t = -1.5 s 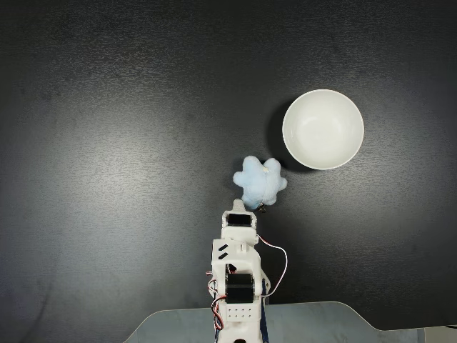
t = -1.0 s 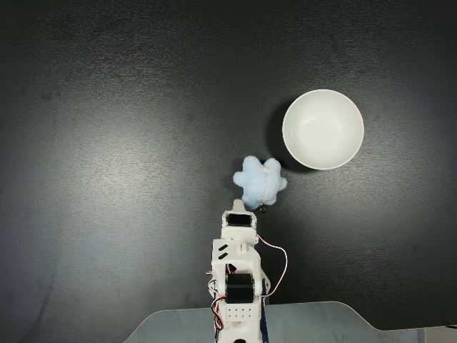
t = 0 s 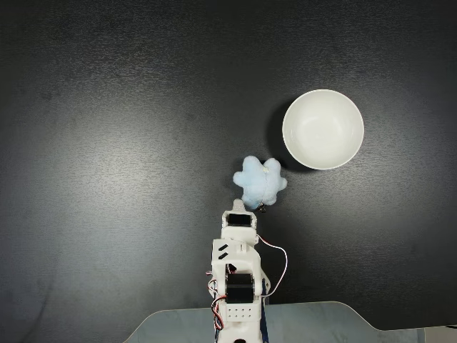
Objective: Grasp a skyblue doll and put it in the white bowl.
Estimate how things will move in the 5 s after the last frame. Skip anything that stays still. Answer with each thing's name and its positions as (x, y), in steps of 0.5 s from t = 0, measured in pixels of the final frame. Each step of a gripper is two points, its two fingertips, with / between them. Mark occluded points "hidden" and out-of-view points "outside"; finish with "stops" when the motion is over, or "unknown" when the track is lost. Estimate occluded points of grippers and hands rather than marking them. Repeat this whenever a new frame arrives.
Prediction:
white robot gripper: (238, 200)/(239, 203) (238, 200)/(239, 203) (238, 200)/(239, 203) (238, 209)/(239, 212) (238, 223)/(239, 227) (242, 221)/(242, 225) (258, 184)/(259, 189) (259, 182)/(262, 191) (256, 173)/(263, 194) (253, 162)/(268, 197) (254, 150)/(277, 197)

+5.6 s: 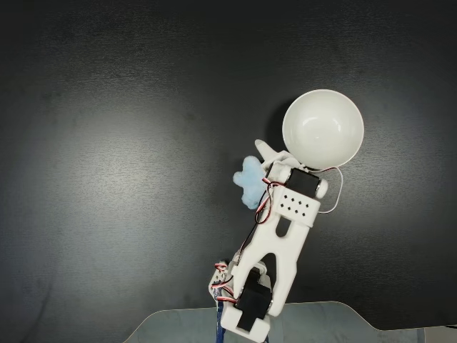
sky-blue plush doll: (260, 182) (260, 182) (260, 182) (260, 182) (258, 182) (257, 182) (259, 189) (262, 198) (279, 184) (306, 154) (321, 140)
white robot gripper: (257, 141)/(282, 188) (256, 147)/(283, 192) (250, 154)/(281, 195) (246, 157)/(277, 195) (245, 158)/(275, 196) (251, 155)/(274, 195) (263, 177)/(274, 195) (267, 191)/(275, 202) (284, 177)/(291, 189) (312, 147)/(318, 159) (328, 133)/(332, 145)

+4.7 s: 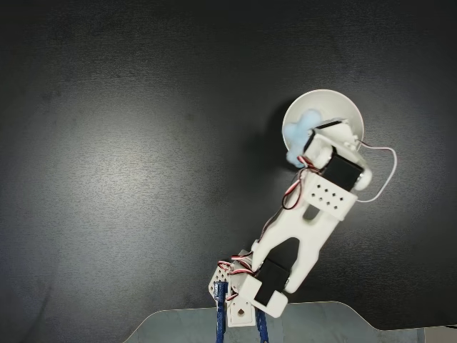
sky-blue plush doll: (316, 141) (323, 138) (331, 135) (327, 128) (316, 129) (314, 133) stops
white robot gripper: (323, 135)/(328, 147) (331, 132)/(335, 144) (338, 128)/(342, 141) (340, 111)/(344, 140) (355, 84)/(353, 127) (284, 108)/(282, 141) (230, 148)/(232, 171) (232, 180)/(233, 195) (233, 195)/(234, 202) (233, 200)/(234, 204) (233, 201)/(234, 204)

